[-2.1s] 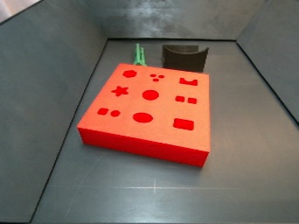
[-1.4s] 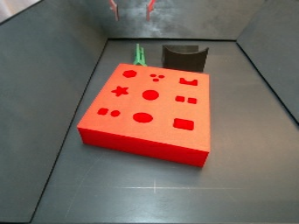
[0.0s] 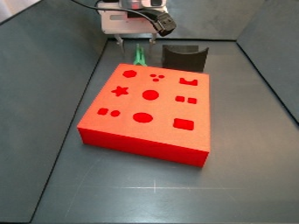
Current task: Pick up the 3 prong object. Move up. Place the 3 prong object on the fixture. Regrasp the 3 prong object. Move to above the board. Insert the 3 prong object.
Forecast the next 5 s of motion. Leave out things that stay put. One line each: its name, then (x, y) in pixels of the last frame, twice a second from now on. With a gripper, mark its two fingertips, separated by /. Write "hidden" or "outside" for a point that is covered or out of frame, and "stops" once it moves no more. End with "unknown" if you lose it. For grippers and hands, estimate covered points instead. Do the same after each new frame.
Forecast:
green three-prong peg: (140, 57) (135, 56) (135, 57) (135, 56) (134, 49) (133, 34) (133, 16) (137, 10) (152, 12) (167, 4) (175, 1)
gripper: (150, 53)/(126, 53) (142, 54)/(131, 54) (143, 55)/(132, 55) (143, 54)/(132, 54) (143, 41)/(132, 41) (144, 28)/(132, 28) (143, 6)/(130, 7) (148, 6)/(134, 7) (161, 9)/(147, 9) (173, 5)/(159, 5) (183, 3)/(169, 3)

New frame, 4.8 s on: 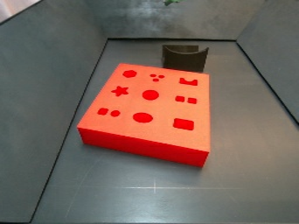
green three-prong peg: (173, 0) (178, 1) (187, 6) (188, 24) (189, 36) (189, 41) (188, 45) stops
gripper: (179, 3)/(166, 3) (189, 3)/(175, 3) (192, 19)/(179, 19) (190, 43)/(177, 43) (189, 57)/(178, 57) (198, 51)/(172, 51) (202, 31)/(175, 31) (210, 16)/(179, 15) outside outside outside

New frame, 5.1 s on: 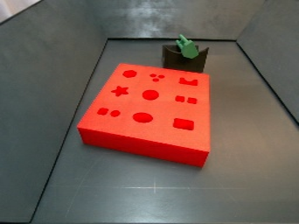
green three-prong peg: (187, 47) (187, 47) (187, 47) (187, 47) (187, 47) (187, 47) (187, 47) (194, 30) (200, 13) hidden hidden
gripper: outside outside outside outside (210, 11)/(177, 9) (205, 36)/(175, 36) (202, 53)/(173, 53) (199, 38)/(186, 39) (211, 8)/(196, 8) outside outside

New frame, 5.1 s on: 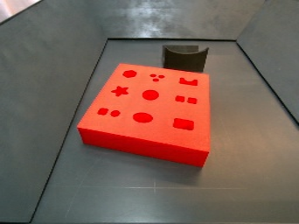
green three-prong peg: hidden hidden hidden hidden (155, 2) (168, 2) (181, 1) (189, 1) (189, 5) (187, 12) (183, 17)

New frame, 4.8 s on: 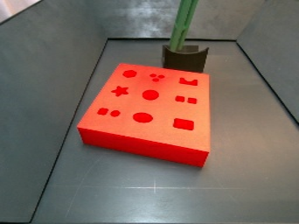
green three-prong peg: (185, 16) (181, 18) (167, 7) (163, 7) (162, 8) (167, 9) (174, 13) (179, 24) (180, 25) (177, 26) (174, 26)

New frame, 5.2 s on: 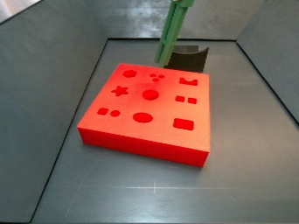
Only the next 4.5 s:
green three-prong peg: (173, 26) (174, 30) (174, 34) (173, 35) (172, 36) (171, 37) (170, 41) (168, 46) (162, 53) (153, 61)
gripper: outside/(182, 0) (189, 5)/(180, 7) (189, 9)/(181, 11) (187, 13)/(178, 15) (186, 13)/(178, 15) (186, 14)/(177, 16) (184, 20)/(176, 23) (183, 27)/(174, 30) (175, 26)/(166, 29) (159, 43)/(148, 49)

